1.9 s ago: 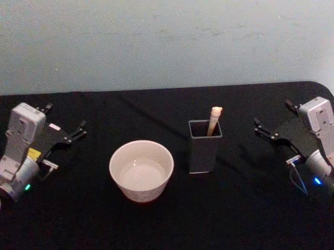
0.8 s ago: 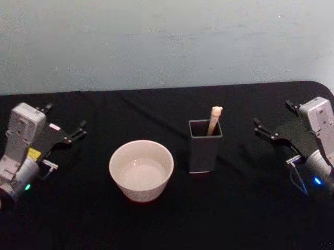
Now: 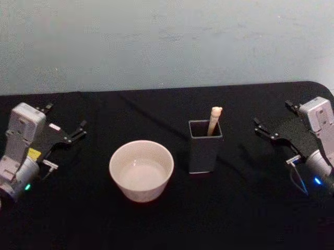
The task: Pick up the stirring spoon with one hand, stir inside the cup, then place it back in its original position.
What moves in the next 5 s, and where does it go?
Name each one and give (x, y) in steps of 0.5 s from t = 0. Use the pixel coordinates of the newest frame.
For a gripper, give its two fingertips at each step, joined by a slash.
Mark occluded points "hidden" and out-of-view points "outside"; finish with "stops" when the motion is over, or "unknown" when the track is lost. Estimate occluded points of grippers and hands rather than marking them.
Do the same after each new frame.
robot's right gripper: (258, 121)/(288, 104) (258, 121)/(288, 104) (250, 124)/(279, 106) (241, 129)/(267, 110) (227, 135)/(247, 114) (209, 126)/(227, 105) (200, 122)/(217, 102) (197, 122)/(214, 102) (198, 121)/(213, 103) (202, 116)/(209, 107) (205, 114)/(209, 109)

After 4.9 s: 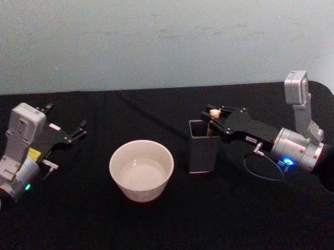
metal spoon with cream handle: (208, 137) (208, 133) (212, 108) (213, 91) (194, 103) (171, 123) (148, 142) (143, 145) (144, 146) (152, 150) (152, 155)
robot's right gripper: (205, 114)/(209, 109) (205, 110)/(209, 105) (211, 83)/(216, 78) (217, 64)/(222, 59) (189, 63)/(193, 57) (153, 95)/(157, 89) (141, 119)/(144, 113) (134, 125)/(137, 119) (136, 123)/(139, 117) (149, 128)/(152, 121) (139, 141)/(143, 134)

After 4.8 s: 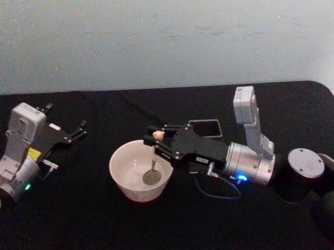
metal spoon with cream handle: (154, 159) (149, 150) (144, 141) (154, 150) (149, 162) (139, 155) (145, 147) (152, 157) (149, 162) (138, 156) (148, 149)
robot's right gripper: (147, 137)/(150, 131) (130, 135)/(133, 129) (136, 120)/(140, 114) (148, 127)/(152, 121) (141, 146)/(144, 139) (130, 133)/(133, 126) (138, 123)/(142, 117) (151, 132)/(154, 125) (140, 146)/(143, 139) (128, 134)/(132, 127) (141, 126)/(145, 120)

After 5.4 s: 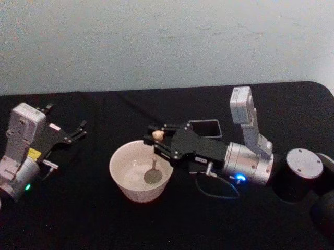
metal spoon with cream handle: (154, 158) (141, 163) (142, 150) (147, 141) (161, 111) (190, 95) (202, 103) (208, 113) (205, 128) (205, 135) (205, 136)
robot's right gripper: (147, 138)/(150, 131) (133, 146)/(136, 139) (133, 127)/(137, 120) (140, 120)/(144, 114) (157, 87)/(161, 81) (188, 69)/(193, 63) (205, 73)/(210, 68) (204, 88)/(209, 83) (199, 104)/(205, 100) (199, 112)/(205, 108) (199, 113)/(205, 109)

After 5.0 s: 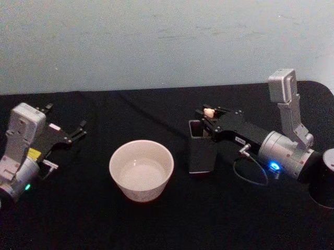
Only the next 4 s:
robot's right gripper: (199, 113)/(205, 109) (193, 115)/(209, 105) (190, 118)/(213, 102) (217, 67)/(246, 52) (227, 102)/(255, 90) (222, 114)/(249, 101) stops

